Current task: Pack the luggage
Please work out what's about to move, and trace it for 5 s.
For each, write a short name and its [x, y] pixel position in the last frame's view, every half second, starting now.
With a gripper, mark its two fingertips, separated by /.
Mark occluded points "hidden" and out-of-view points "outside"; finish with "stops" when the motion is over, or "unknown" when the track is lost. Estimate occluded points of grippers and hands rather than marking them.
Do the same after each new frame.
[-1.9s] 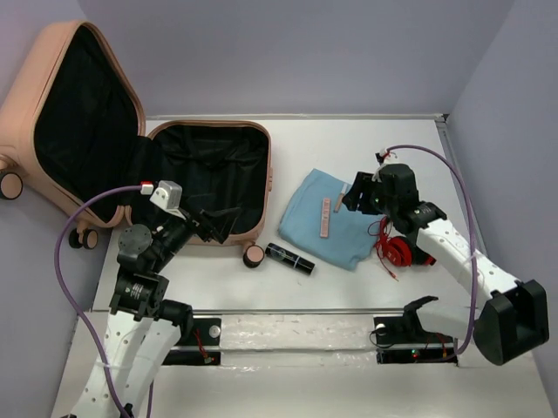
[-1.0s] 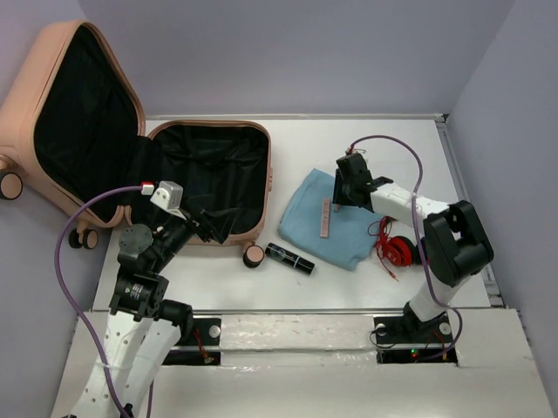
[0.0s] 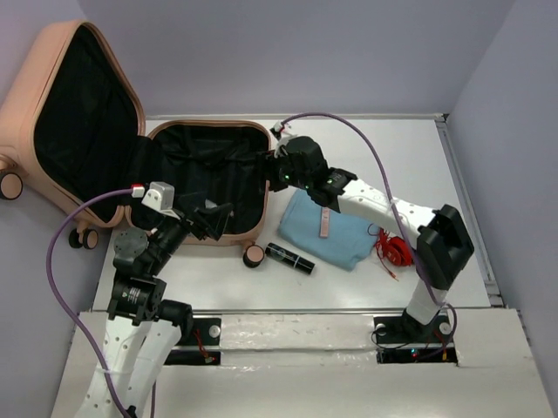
slim pink box: [324, 218] [324, 218] [302, 192] [245, 194] stops
black cylindrical bottle: [289, 259] [289, 259] [289, 259] [291, 258] [296, 255] [296, 233] [270, 210] [243, 187] stops
red headphones: [408, 240] [408, 240] [408, 240] [408, 240] [408, 240] [408, 240] [408, 240] [408, 240] [408, 240] [408, 240] [421, 233]
robot's left gripper: [205, 192]/[231, 202] [204, 192]/[231, 202] [204, 192]/[230, 202] [203, 191]/[230, 202] [202, 191]/[228, 201] [202, 191]/[228, 201] [198, 191]/[225, 200] [199, 192]/[226, 202] [207, 198]/[234, 210] [210, 202]/[235, 216] [210, 203]/[236, 217]
robot's right gripper: [248, 180]/[265, 175] [326, 226]/[338, 225] [289, 178]/[294, 177] [285, 231]/[298, 224] [283, 270]/[295, 259] [294, 243]/[302, 236] [223, 182]/[233, 177] [257, 164]/[278, 160] [396, 204]/[418, 214] [394, 210]/[411, 221] [406, 209]/[407, 210]

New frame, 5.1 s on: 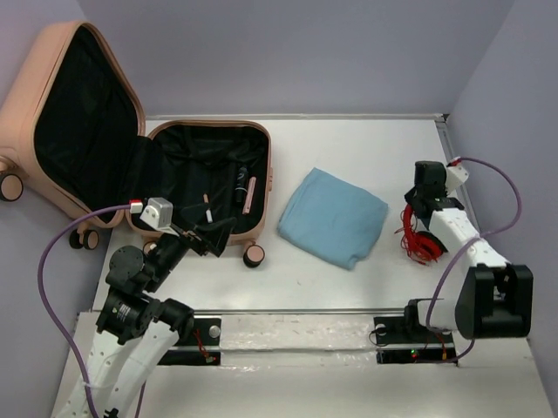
red headphones: [425, 231] [328, 154] [211, 182] [208, 189] stops
folded blue cloth: [332, 219] [332, 219] [332, 219] [332, 219] [333, 218] [336, 216] [353, 199] [353, 199] [351, 199] [349, 197] [347, 191]
robot's left gripper: [209, 203]/[235, 216] [199, 198]/[227, 208] [178, 196]/[208, 198] [181, 195]/[210, 198] [214, 192]/[237, 199] [243, 196]/[262, 205] [297, 215]/[321, 224] [308, 191]/[335, 198] [301, 197]/[327, 203] [307, 201]/[327, 204] [318, 201]/[325, 202]
robot's right gripper: [417, 196]/[419, 198] [293, 121]/[295, 121] [189, 204]/[201, 186] [275, 163]/[301, 150] [366, 223]/[388, 236] [367, 218]/[369, 219] [384, 192]/[388, 195] [375, 190]/[395, 201] [369, 185]/[383, 194] [365, 186]/[373, 192] [364, 187]/[367, 190]

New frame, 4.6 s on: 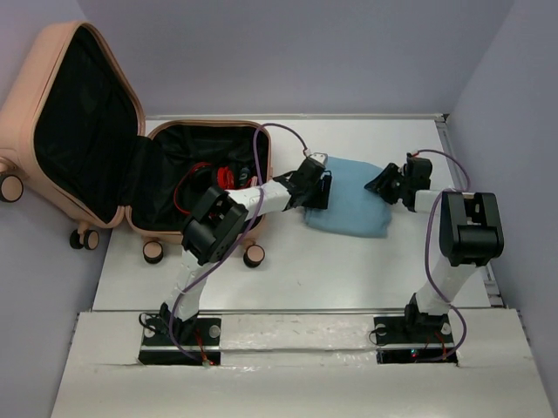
pink hard-shell suitcase: [133, 146] [133, 146] [133, 146] [133, 146] [133, 146] [133, 146] [133, 146] [133, 146] [133, 145] [155, 155] [183, 168]
folded blue cloth: [349, 197] [346, 189] [344, 182] [295, 147] [226, 168] [206, 185] [206, 185] [206, 185] [206, 185] hidden hidden
robot's left gripper: [310, 201]/[327, 204] [317, 202]/[323, 203] [318, 192]/[324, 193] [262, 142]/[269, 142] [172, 177]/[178, 174] [142, 170]/[169, 154] [68, 226]/[90, 196] [54, 210]/[76, 187] [59, 190]/[60, 190] [116, 186]/[116, 185] [214, 192]/[248, 204]
robot's right gripper: [364, 187]/[371, 192] [362, 187]/[365, 190] [362, 174]/[365, 177] [315, 131]/[318, 133] [231, 157]/[234, 158] [228, 160]/[246, 161] [248, 150]/[266, 144] [255, 184]/[272, 178] [269, 176]/[287, 174] [267, 180]/[275, 179] [280, 184]/[283, 184]

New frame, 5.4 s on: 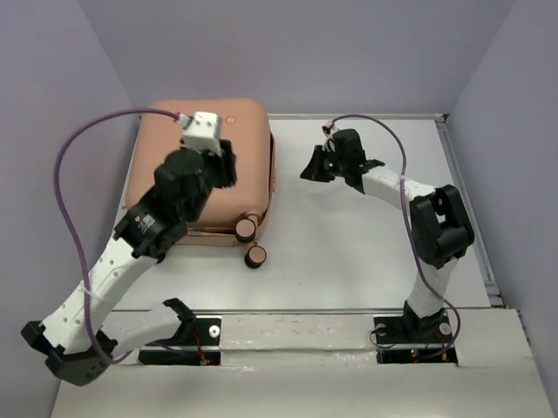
pink hard-shell suitcase: [201, 177] [208, 177] [216, 178] [256, 186] [272, 189] [273, 189] [273, 189] [273, 188] [270, 181] [268, 173] [268, 172]
robot's left gripper: [216, 152]/[236, 155] [93, 139]/[111, 124] [112, 177]/[127, 164] [170, 198]/[186, 188] [194, 226]/[215, 220] [161, 128]/[188, 117] [178, 108]/[198, 97] [207, 150]/[224, 141] [176, 188]/[189, 172] [206, 230]/[224, 221] [219, 223]/[232, 219]
robot's right gripper: [300, 176]/[300, 176] [298, 171]/[298, 171] [302, 168]/[302, 168] [322, 175]/[324, 175] [306, 131]/[319, 132] [337, 118]/[337, 118] [329, 231]/[329, 231] [326, 233]/[326, 233] [325, 196]/[325, 196] [287, 113]/[301, 113] [325, 173]/[325, 173]

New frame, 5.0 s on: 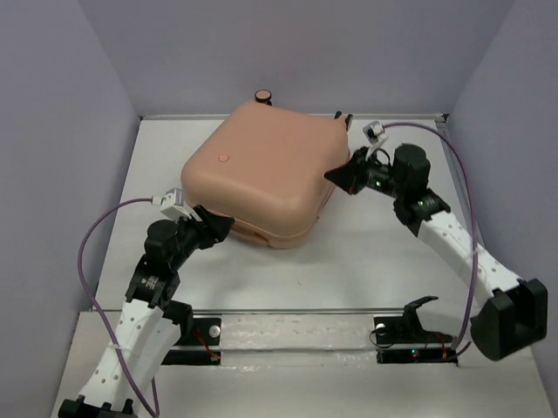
pink hard-shell suitcase: [268, 172] [268, 172] [268, 172] [271, 171] [278, 170] [282, 167] [279, 172] [282, 177] stops
robot's left gripper: [219, 223]/[232, 219] [251, 242]/[265, 243] [256, 241]/[270, 241] [262, 232]/[276, 232] [278, 232]/[293, 233] [241, 186]/[266, 183] [183, 119]/[207, 107] [205, 156]/[223, 142] [209, 166]/[228, 158] [196, 171]/[215, 160] [187, 153]/[206, 138]
robot's right gripper: [325, 173]/[325, 173] [321, 230]/[328, 225] [313, 225]/[318, 217] [311, 224]/[311, 224] [302, 252]/[302, 252] [278, 247]/[278, 247] [287, 257]/[287, 257] [281, 259]/[281, 259] [238, 245]/[238, 245] [237, 267]/[252, 244] [382, 181]/[382, 181]

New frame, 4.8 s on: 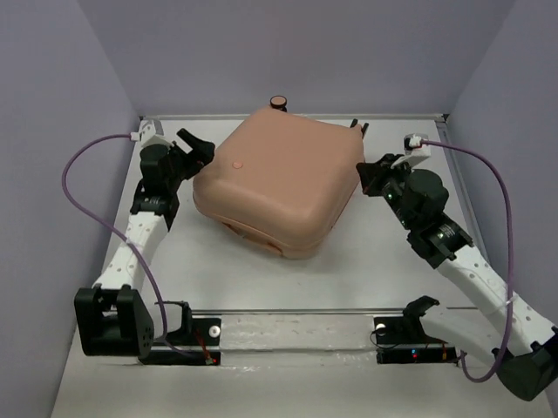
pink hard-shell suitcase: [280, 179] [283, 182] [292, 178] [295, 177] [294, 178] [293, 178] [292, 181] stops
robot's left gripper: [191, 159]/[211, 144] [201, 181]/[216, 164] [217, 225]/[237, 210] [195, 190]/[218, 176] [200, 158]/[216, 141] [215, 148]/[224, 130] [219, 138]/[222, 126] [221, 131]/[227, 117] [213, 150]/[221, 137] [214, 121]/[223, 108] [214, 115]/[225, 103]
robot's right gripper: [356, 164]/[356, 164] [362, 196]/[362, 196] [347, 151]/[349, 152] [338, 122]/[355, 126] [340, 147]/[359, 148] [344, 157]/[363, 155] [343, 168]/[361, 164] [344, 172]/[364, 169] [340, 173]/[359, 170] [342, 167]/[361, 165] [341, 167]/[361, 164]

